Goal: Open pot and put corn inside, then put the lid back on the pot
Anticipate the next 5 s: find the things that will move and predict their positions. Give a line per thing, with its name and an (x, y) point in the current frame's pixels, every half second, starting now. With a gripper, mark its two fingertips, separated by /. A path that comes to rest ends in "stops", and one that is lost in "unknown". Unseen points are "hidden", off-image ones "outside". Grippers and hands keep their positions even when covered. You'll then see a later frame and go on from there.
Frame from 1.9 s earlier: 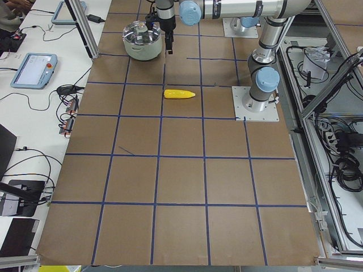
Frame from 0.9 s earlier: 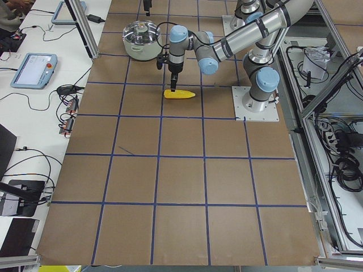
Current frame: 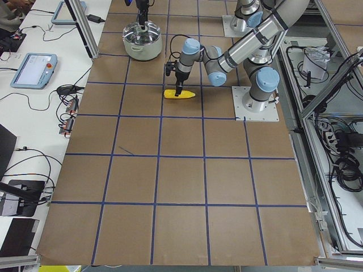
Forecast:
yellow corn cob: (179, 94) (179, 94) (177, 92) (174, 88) (164, 66) (155, 45) (149, 29) (147, 23) (144, 23) (142, 37) (141, 39)
glass pot lid: (142, 32) (142, 32) (141, 29) (140, 23) (140, 10) (140, 2) hidden hidden hidden hidden hidden
robot's left gripper: (176, 96)/(177, 85) (177, 99)/(177, 88) (177, 100)/(177, 93) (172, 94)/(172, 90) (161, 75)/(161, 71) (154, 48)/(154, 45) (147, 32)/(147, 30) (146, 27)/(146, 25) (142, 27)/(143, 25) (140, 29)/(141, 23) (139, 29)/(143, 21)
robot's right gripper: (143, 30)/(146, 22) (143, 32)/(145, 25) (141, 30)/(143, 25) (140, 21)/(142, 17) (140, 5)/(141, 1) outside stops

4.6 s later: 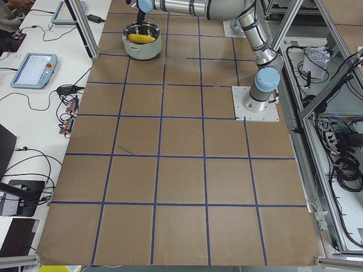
glass pot lid: hidden hidden hidden (142, 7) (141, 16) (139, 25) (139, 28) (140, 29) stops
robot's left gripper: (140, 29)/(142, 22) (138, 29)/(143, 21) (141, 34)/(147, 26) (157, 56)/(160, 46) (164, 65)/(166, 54) (173, 63)/(174, 53) (173, 58)/(174, 47) stops
robot's right gripper: outside outside outside (144, 5)/(144, 1) (140, 14)/(141, 10) (140, 24)/(142, 19) (140, 27)/(142, 23) (141, 30)/(142, 26) stops

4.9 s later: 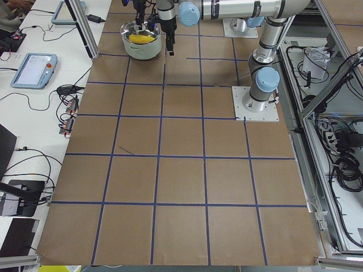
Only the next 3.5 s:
robot's right gripper: (141, 30)/(142, 25) (140, 30)/(142, 25) (139, 28)/(141, 22) (134, 15)/(136, 9) outside outside outside outside

